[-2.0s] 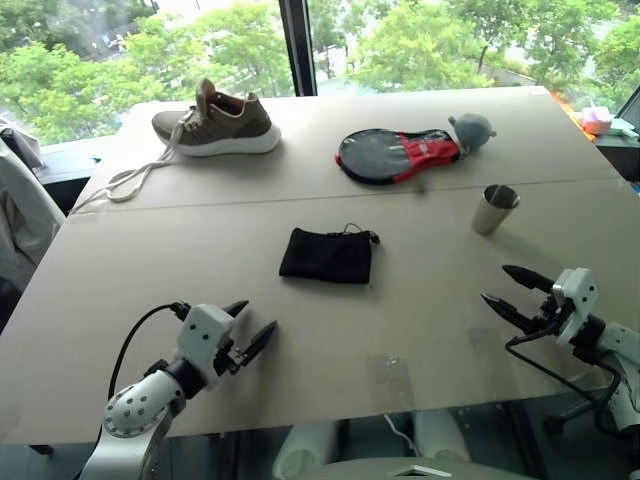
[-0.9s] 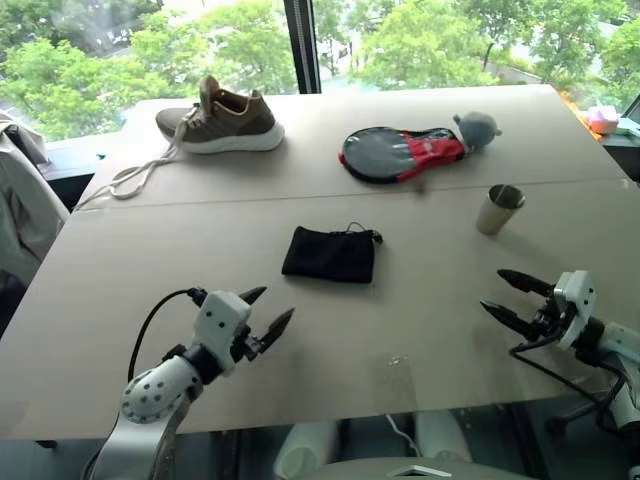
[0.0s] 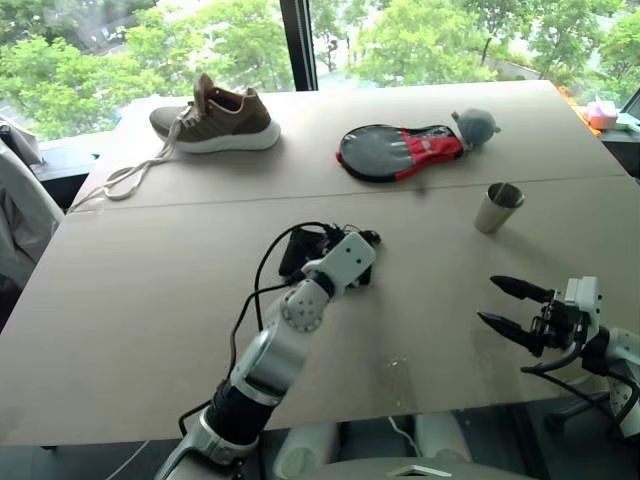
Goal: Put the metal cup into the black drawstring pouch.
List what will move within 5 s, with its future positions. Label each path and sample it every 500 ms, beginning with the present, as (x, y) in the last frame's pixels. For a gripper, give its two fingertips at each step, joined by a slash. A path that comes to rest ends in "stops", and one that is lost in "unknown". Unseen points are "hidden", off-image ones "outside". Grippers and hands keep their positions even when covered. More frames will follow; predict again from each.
black drawstring pouch: (327, 256) (332, 258) (274, 245) (240, 245) (209, 250) (202, 252) (193, 252) (179, 250) (173, 247) (168, 243) (238, 203)
left gripper: (345, 243)/(369, 263) (357, 240)/(383, 258) (286, 238)/(306, 249) (250, 248)/(273, 256) (232, 236)/(265, 248) (231, 229)/(261, 243) (221, 237)/(244, 244) (199, 244)/(215, 247) (184, 245)/(198, 248) (181, 243)/(187, 244) (228, 199)/(234, 201)
right gripper: (490, 278)/(477, 313) (489, 273)/(475, 307) (488, 274)/(473, 308) (489, 277)/(474, 310) (489, 275)/(473, 307) (486, 275)/(472, 309) (480, 280)/(470, 317) (475, 280)/(468, 320) (474, 278)/(467, 317) (474, 275)/(466, 315) (517, 168)/(488, 203)

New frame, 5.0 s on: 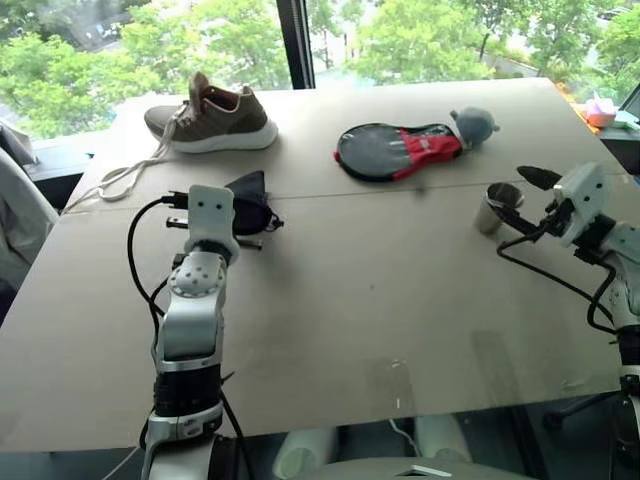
black drawstring pouch: (238, 203) (266, 195) (322, 185) (342, 176) (340, 153) (333, 115) (347, 113) (344, 128) (338, 149) (364, 117) (370, 130)
metal cup: (496, 209) (510, 215) (420, 143) (368, 163) (368, 163) (370, 148) hidden hidden hidden hidden hidden
left gripper: (228, 199)/(234, 201) (256, 182)/(260, 185) (322, 172)/(325, 177) (359, 167)/(361, 172) (367, 160)/(370, 165) (373, 150)/(376, 155) (383, 152)/(385, 158) (387, 154)/(389, 159) (390, 162)/(392, 167) (395, 166)/(397, 171) (399, 165)/(401, 170)
right gripper: (517, 168)/(488, 203) (508, 211)/(501, 231) (420, 148)/(403, 164) (371, 173)/(355, 187) (371, 172)/(357, 190) (371, 157)/(355, 174) (385, 124)/(374, 138) (377, 138)/(367, 152) (363, 175)/(352, 190) (393, 129)/(381, 144) (390, 144)/(379, 162)

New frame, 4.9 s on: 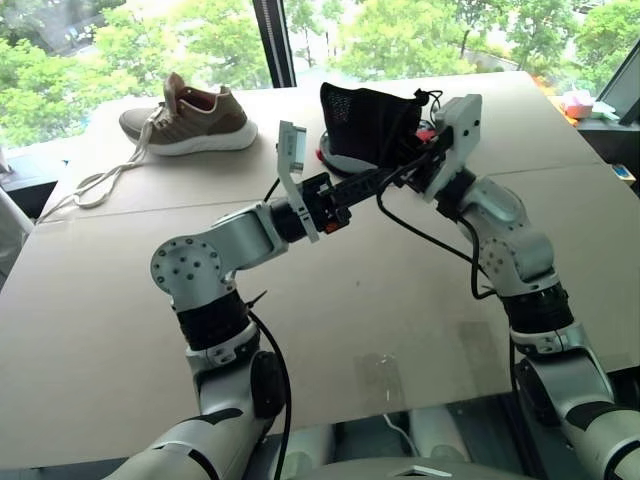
black drawstring pouch: (370, 125) (372, 148) (385, 181) (386, 187) (391, 185) (398, 187) (413, 185) (416, 193) (422, 201) (425, 189) (390, 199)
left gripper: (395, 169)/(397, 174) (413, 151)/(415, 156) (395, 158)/(397, 163) (394, 161)/(396, 166) (392, 164)/(394, 169) (392, 171)/(394, 176) (390, 177)/(392, 182) (387, 177)/(389, 182) (386, 175)/(388, 180) (390, 172)/(392, 177) (384, 178)/(386, 183)
right gripper: (394, 139)/(383, 157) (374, 166)/(364, 181) (383, 175)/(374, 192) (388, 179)/(379, 196) (393, 177)/(383, 196) (397, 176)/(388, 193) (409, 179)/(393, 198) (408, 190)/(390, 217) (427, 163)/(407, 194) (503, 21)/(475, 61) (524, 9)/(490, 57)

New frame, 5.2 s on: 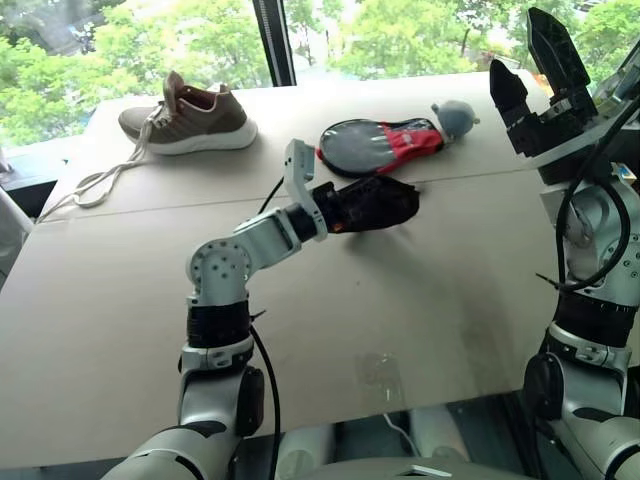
black drawstring pouch: (375, 204) (376, 207) (364, 211) (349, 224) (336, 240) (326, 254) (326, 254) (326, 254) (328, 248) (332, 231) (336, 215)
left gripper: (381, 181)/(383, 186) (379, 183)/(381, 188) (346, 193)/(348, 198) (331, 215)/(333, 220) (325, 245)/(326, 250) (318, 269)/(319, 274) (319, 269)/(320, 274) (320, 269)/(321, 274) (317, 252)/(322, 258) (308, 210)/(321, 219) (298, 168)/(321, 179)
right gripper: (531, 8)/(495, 59) (461, 160)/(431, 169) (438, 215)/(414, 250) (431, 213)/(406, 248) (423, 216)/(400, 249) (400, 212)/(375, 243) (385, 225)/(369, 245) (370, 237)/(363, 246) (366, 221)/(363, 226) (365, 172)/(361, 177) (363, 122)/(359, 127)

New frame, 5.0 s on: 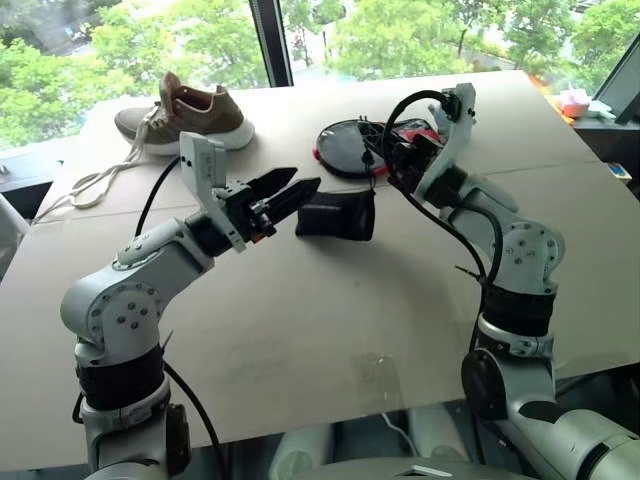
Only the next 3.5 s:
black drawstring pouch: (336, 215) (322, 238) (326, 231) (324, 228) (344, 219) (392, 178) (361, 190) (345, 292)
left gripper: (298, 168)/(321, 179) (335, 146)/(360, 168) (339, 145)/(346, 151) (349, 185)/(357, 191) (349, 190)/(361, 200) (325, 194)/(350, 213) (258, 202)/(285, 214) (224, 293)/(250, 305)
right gripper: (363, 122)/(359, 127) (325, 119)/(321, 124) (322, 120)/(318, 125) (354, 20)/(349, 21) (399, 0)/(393, 0) (417, 0)/(411, 0) (405, 35)/(396, 37) (481, 230)/(462, 243)

